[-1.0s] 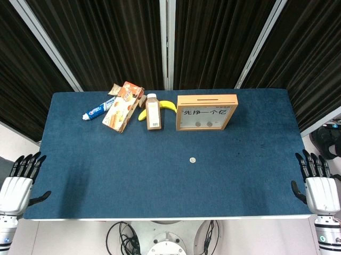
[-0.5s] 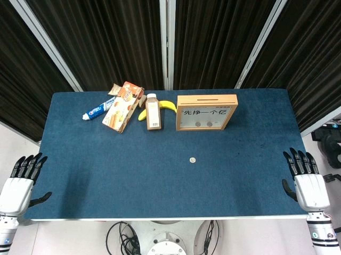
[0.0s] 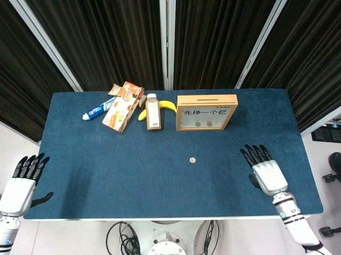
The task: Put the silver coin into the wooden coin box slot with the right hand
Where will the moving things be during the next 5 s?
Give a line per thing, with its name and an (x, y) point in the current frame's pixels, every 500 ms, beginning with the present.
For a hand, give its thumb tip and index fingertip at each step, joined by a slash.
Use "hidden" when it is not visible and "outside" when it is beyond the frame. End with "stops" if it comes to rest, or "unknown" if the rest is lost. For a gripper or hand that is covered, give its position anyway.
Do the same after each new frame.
left robot hand: (53, 192)/(49, 157) (51, 193)/(46, 157) (49, 192)/(43, 157) stops
right robot hand: (250, 175)/(240, 149) (215, 164)/(203, 145) (201, 166)/(193, 152) (197, 166)/(190, 155) (197, 165)/(191, 156) (196, 165)/(191, 157) (196, 164)/(192, 159) (197, 164)/(194, 160) (196, 164)/(193, 159) (196, 163)/(194, 159) (195, 155)/(193, 152)

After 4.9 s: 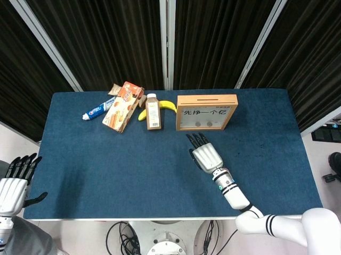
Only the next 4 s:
silver coin: (194, 159) (194, 134) (216, 96) (217, 96) (217, 99) (213, 99) (213, 100) (208, 114) (207, 123)
right robot hand: (195, 160)/(193, 157) (196, 135)/(194, 131) (217, 97)/(216, 91) (217, 98)/(217, 93) (217, 100)/(216, 95) (214, 101)/(213, 96) (214, 101)/(214, 96) (215, 101)/(215, 82) (243, 114)/(244, 87)

